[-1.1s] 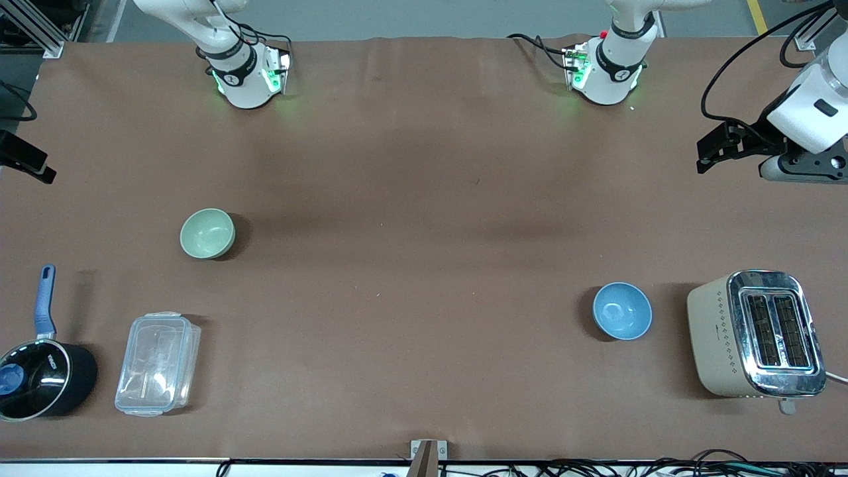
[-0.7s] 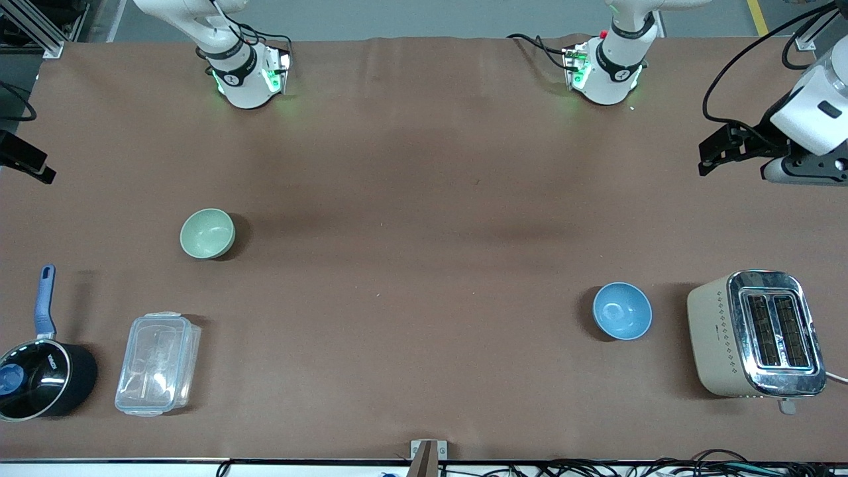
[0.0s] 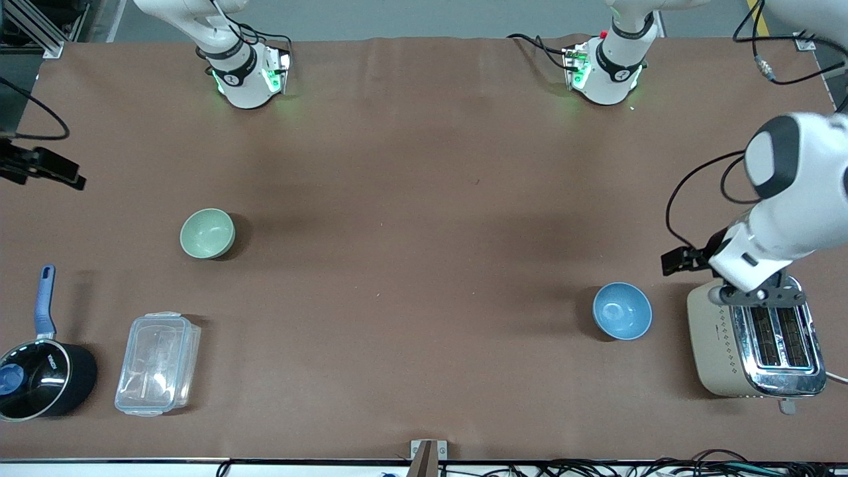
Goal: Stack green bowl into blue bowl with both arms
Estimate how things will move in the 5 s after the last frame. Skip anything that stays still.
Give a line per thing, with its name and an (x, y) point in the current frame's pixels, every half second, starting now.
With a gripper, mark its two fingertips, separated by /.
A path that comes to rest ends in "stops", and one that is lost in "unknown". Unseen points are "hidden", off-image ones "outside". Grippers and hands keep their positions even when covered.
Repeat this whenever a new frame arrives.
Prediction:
green bowl: (207, 233) (207, 233) (207, 233) (207, 233) (206, 235) (202, 238) (236, 243) (301, 249) (342, 251) (366, 247) (384, 240)
blue bowl: (621, 310) (621, 310) (621, 310) (612, 307) (555, 286) (455, 254) (401, 240) (394, 243) stops
robot's left gripper: (666, 272)/(712, 274) (632, 304)/(671, 306) (632, 313)/(660, 314) (641, 313)/(643, 313) (585, 292)/(588, 292) (464, 242)/(466, 242) (426, 238)/(428, 238) (414, 243)/(418, 243) (423, 266)/(451, 259) (584, 265)/(631, 254) (687, 230)/(739, 220)
robot's right gripper: (29, 180)/(82, 185) (116, 220)/(157, 223) (162, 230)/(197, 232) (171, 234)/(202, 237) (183, 237)/(190, 237) (166, 236)/(168, 236) (209, 239)/(211, 240) (287, 241)/(289, 242) (314, 244)/(316, 245) (359, 228)/(361, 229) (369, 227)/(370, 228)

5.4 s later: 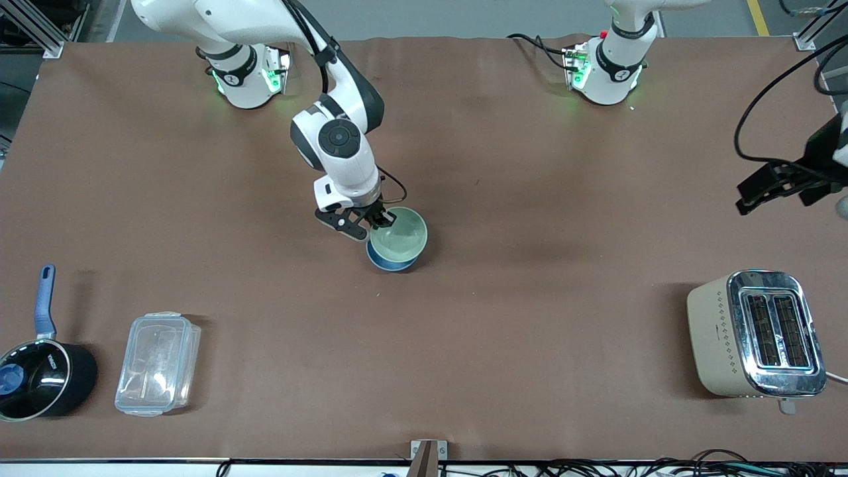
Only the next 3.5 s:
robot's left gripper: (743, 209)/(801, 201) (771, 164)/(834, 158) (768, 152)/(829, 146) (749, 150)/(810, 147) (743, 149)/(805, 148) (712, 146)/(773, 149) (699, 154)/(757, 157) (702, 154)/(760, 156)
robot's right gripper: (375, 225)/(377, 225) (373, 230)/(374, 231) (370, 233)/(371, 233) (355, 231)/(370, 240) (232, 221)/(271, 240) (63, 181)/(115, 193) outside/(22, 160) outside/(52, 166)

